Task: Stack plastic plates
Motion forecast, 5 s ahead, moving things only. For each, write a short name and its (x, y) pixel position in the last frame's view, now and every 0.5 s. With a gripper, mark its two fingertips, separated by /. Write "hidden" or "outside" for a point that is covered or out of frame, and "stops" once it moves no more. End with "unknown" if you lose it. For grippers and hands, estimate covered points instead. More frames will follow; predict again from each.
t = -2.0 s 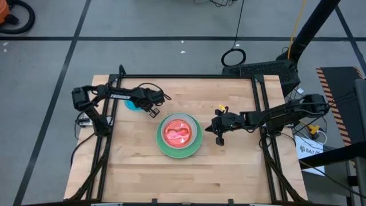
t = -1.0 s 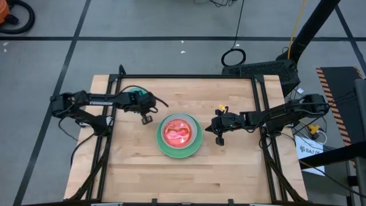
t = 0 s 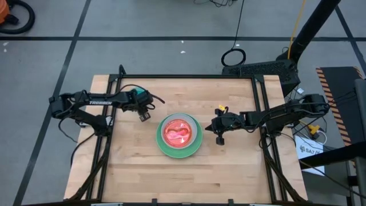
translucent blue plastic plate: (136, 99) (136, 99) (137, 98) (138, 98) (141, 99) (150, 97) (176, 117) (177, 129) stops
robot's left gripper: (143, 103)/(145, 108) (144, 103)/(147, 108) (143, 103)/(146, 107) (144, 105)/(144, 105) (145, 107)/(145, 107) (154, 105)/(154, 105) (172, 126)/(172, 126) (174, 142)/(174, 142) (174, 136)/(174, 139) (172, 134)/(171, 137) (165, 124)/(165, 128)
robot's right gripper: (205, 129)/(205, 129) (206, 129)/(206, 129) (206, 129)/(206, 129) (206, 129)/(206, 129) (206, 129)/(206, 129) (206, 129)/(206, 129) (206, 129)/(206, 129) (205, 129)/(205, 129) (205, 129)/(205, 129) (204, 129)/(204, 128) (189, 124)/(189, 123)

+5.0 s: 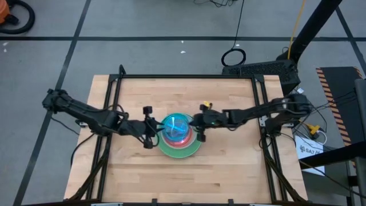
robot's left gripper: (165, 124)/(165, 128) (161, 123)/(161, 127) (161, 123)/(161, 127) (163, 124)/(162, 127) (159, 116)/(159, 119) (157, 109)/(157, 112) (153, 112)/(153, 115) (151, 105)/(152, 107) (148, 110)/(149, 112) stops
robot's right gripper: (189, 124)/(189, 123) (175, 121)/(175, 121) (178, 125)/(178, 125) (181, 133)/(181, 133) (201, 126)/(201, 126) (221, 124)/(221, 124) (230, 122)/(230, 122) (230, 117)/(230, 116) stops

